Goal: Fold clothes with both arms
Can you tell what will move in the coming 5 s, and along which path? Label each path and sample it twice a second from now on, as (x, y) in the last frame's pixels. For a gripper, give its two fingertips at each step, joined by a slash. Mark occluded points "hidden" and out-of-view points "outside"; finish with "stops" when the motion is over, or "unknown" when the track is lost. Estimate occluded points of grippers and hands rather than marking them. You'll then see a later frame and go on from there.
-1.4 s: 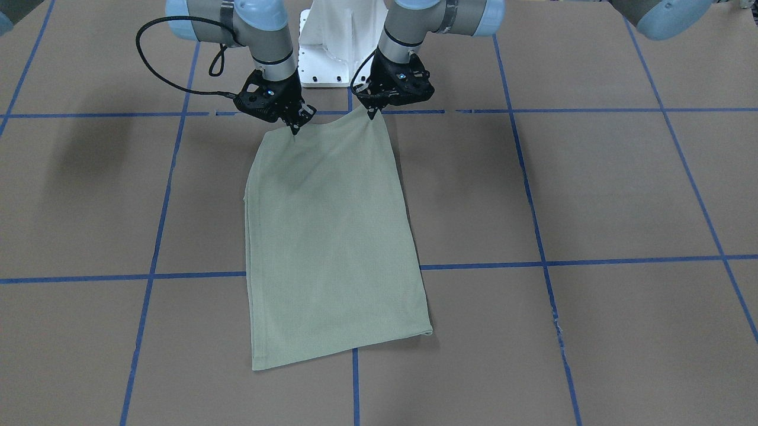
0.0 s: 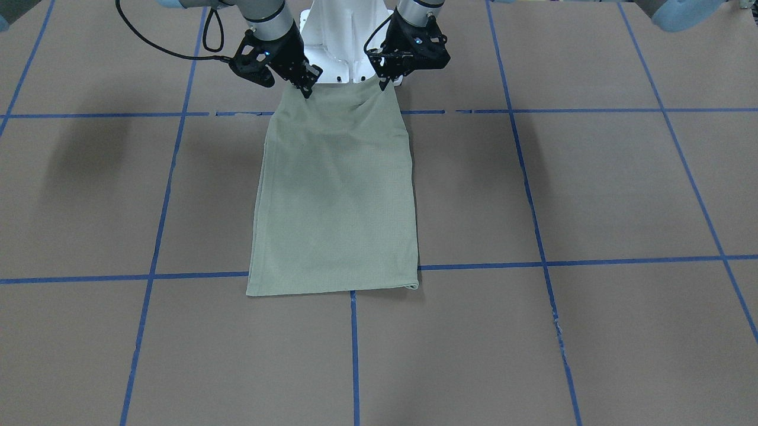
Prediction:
olive green shirt: (336, 192) (336, 205) (335, 218) (334, 232) stops
robot's left gripper: (385, 91)/(382, 91) (383, 151)/(381, 152) (397, 204)/(395, 204) (396, 231)/(390, 233) (467, 278)/(427, 289) (507, 277)/(464, 284) (656, 266)/(606, 260) outside/(741, 235) outside outside outside
robot's right gripper: (307, 99)/(305, 98) (299, 148)/(298, 147) (298, 208)/(297, 207) (296, 231)/(295, 230) (286, 280)/(265, 264) (305, 262)/(267, 244) (228, 244)/(177, 240) (21, 228)/outside outside outside outside

